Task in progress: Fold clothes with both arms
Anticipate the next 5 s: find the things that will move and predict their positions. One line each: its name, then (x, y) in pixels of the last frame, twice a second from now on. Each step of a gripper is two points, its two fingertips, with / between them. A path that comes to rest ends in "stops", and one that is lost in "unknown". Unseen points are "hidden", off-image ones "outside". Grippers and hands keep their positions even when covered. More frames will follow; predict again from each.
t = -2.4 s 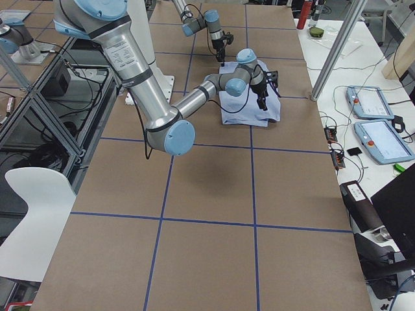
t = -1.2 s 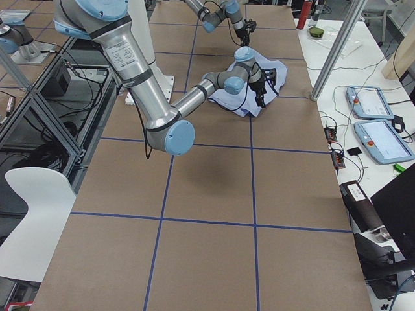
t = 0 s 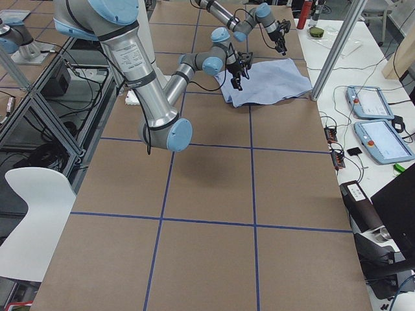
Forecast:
robot's left gripper: (285, 53)/(284, 56) (279, 45)/(276, 52) (279, 44)/(275, 51) (279, 44)/(275, 51) (278, 44)/(275, 51) (278, 44)/(275, 51) (277, 45)/(274, 51) (253, 48)/(249, 51) (225, 60)/(223, 63) (217, 69)/(218, 70) (217, 74)/(217, 75)
robot's right gripper: (244, 77)/(241, 90) (233, 83)/(226, 94) (234, 91)/(225, 101) (237, 95)/(228, 104) (235, 95)/(227, 104) (232, 97)/(230, 100) (231, 95)/(231, 95) (231, 90)/(231, 90) stops

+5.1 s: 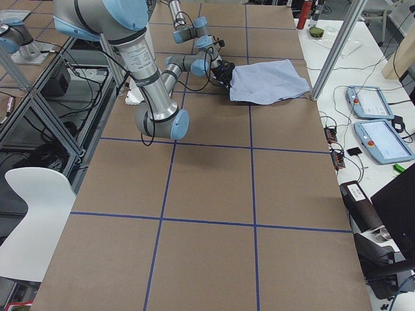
light blue shirt: (267, 82) (267, 82) (267, 82) (266, 82) (264, 82) (256, 84) (233, 87) (227, 89) (231, 90) (235, 91) (240, 92)
robot's left gripper: (217, 75)/(218, 76) (217, 75)/(218, 76) (218, 74)/(218, 75) (218, 74)/(219, 76) (218, 76)/(218, 76) (214, 70)/(214, 70) (204, 51)/(204, 51) (202, 48)/(202, 48) (219, 56)/(219, 56) (240, 62)/(240, 62) (254, 69)/(254, 69)
robot's right gripper: (231, 88)/(230, 89) (231, 88)/(230, 89) (230, 88)/(230, 88) (230, 87)/(230, 87) (230, 87)/(230, 87) (223, 85)/(222, 85) (199, 73)/(199, 73) (200, 73)/(200, 74) (221, 79)/(220, 79) (237, 84)/(236, 85) (244, 91)/(244, 91)

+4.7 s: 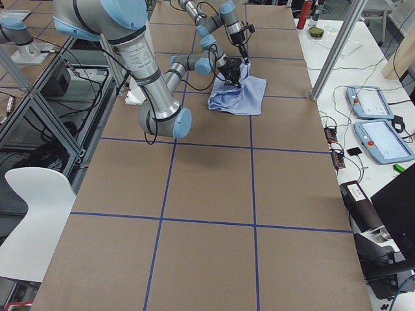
robot's left gripper: (247, 65)/(247, 65) (256, 71)/(256, 71) (263, 72)/(263, 73) (266, 63)/(265, 68) (260, 38)/(256, 45) outside/(250, 9) outside outside outside outside outside
robot's right gripper: (240, 87)/(240, 88) (246, 92)/(246, 92) (253, 91)/(251, 94) (265, 82)/(260, 92) (267, 87)/(266, 99) (268, 119)/(274, 134) (244, 170)/(251, 191) (223, 201)/(225, 224) (221, 187)/(223, 209) (209, 190)/(210, 211) (204, 196)/(205, 217)

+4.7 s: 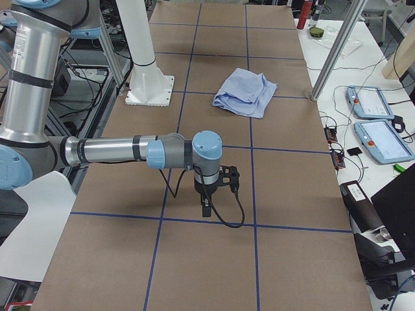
robot's right gripper: (205, 193)/(206, 214) (205, 196)/(205, 218) (205, 196)/(206, 218) (205, 196)/(206, 218) (206, 196)/(207, 217) (207, 194)/(208, 215) (208, 190)/(210, 211) (208, 187)/(210, 208) (208, 186)/(210, 208) (209, 184)/(211, 206) (204, 186)/(206, 208)

